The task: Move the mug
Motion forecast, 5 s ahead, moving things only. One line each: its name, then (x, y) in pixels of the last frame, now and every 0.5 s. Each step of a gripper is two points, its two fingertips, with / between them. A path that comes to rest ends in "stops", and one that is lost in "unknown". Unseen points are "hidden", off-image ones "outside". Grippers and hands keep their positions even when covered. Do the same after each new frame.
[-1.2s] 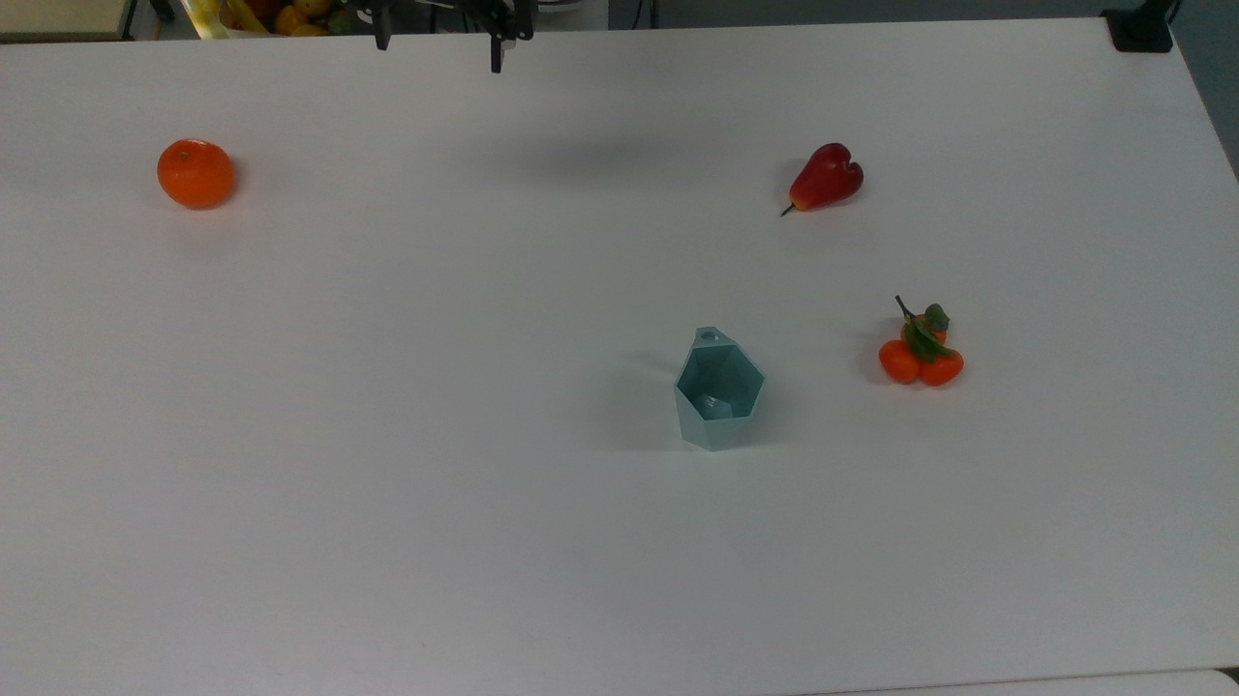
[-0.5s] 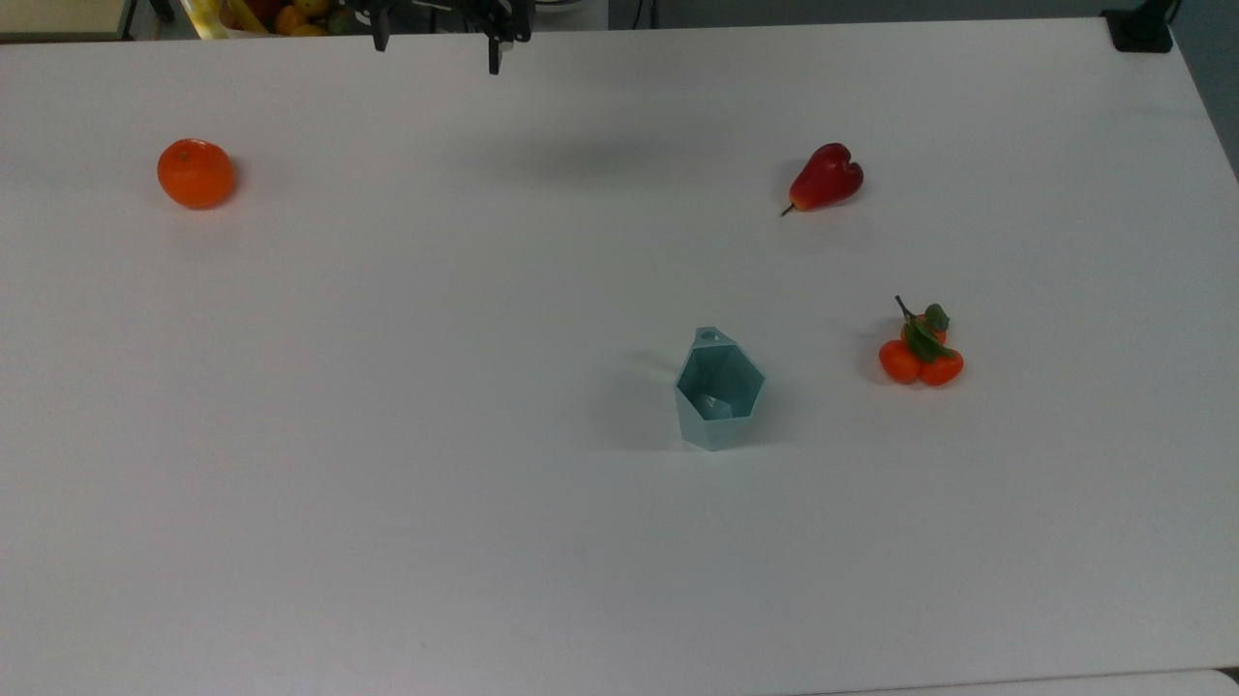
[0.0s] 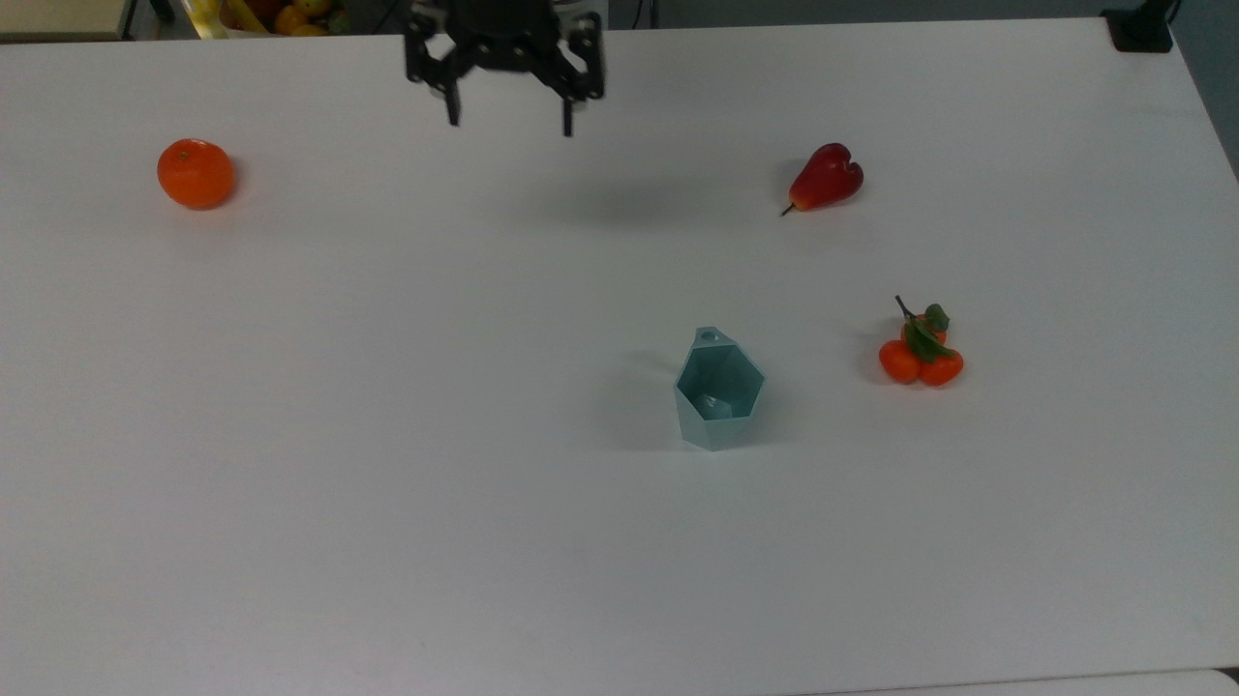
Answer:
teal hexagonal mug: (718, 391) (718, 391) (718, 391) (720, 393) (721, 398) (673, 385) (562, 329) (491, 238) (489, 213) stops
gripper: (462, 120)/(565, 130) (615, 239)/(714, 237) (660, 326)/(751, 327) (672, 360)/(738, 362) (704, 375)/(727, 375) (680, 379)/(702, 379) (541, 302)/(565, 307) (477, 200)/(499, 206) (499, 186)/(519, 191) (499, 184)/(521, 190) (483, 158)/(550, 174)

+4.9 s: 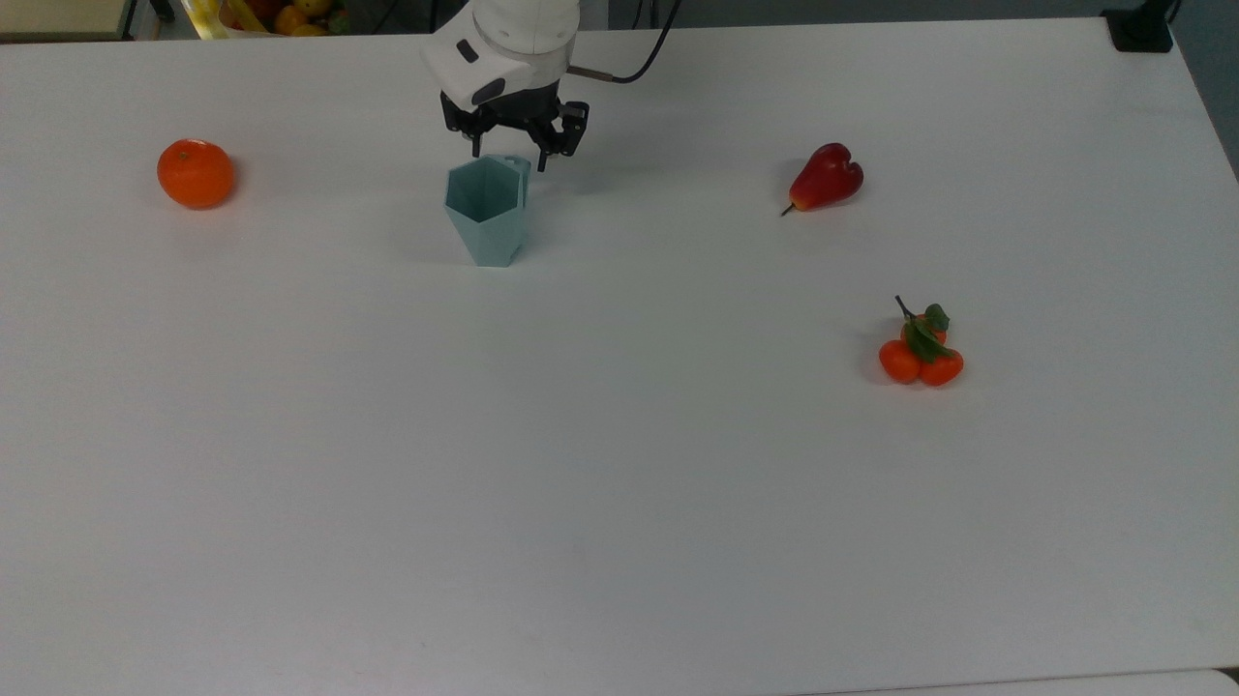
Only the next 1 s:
gripper: (489, 166)/(542, 179) (459, 129)/(546, 147) (445, 35)/(550, 48)

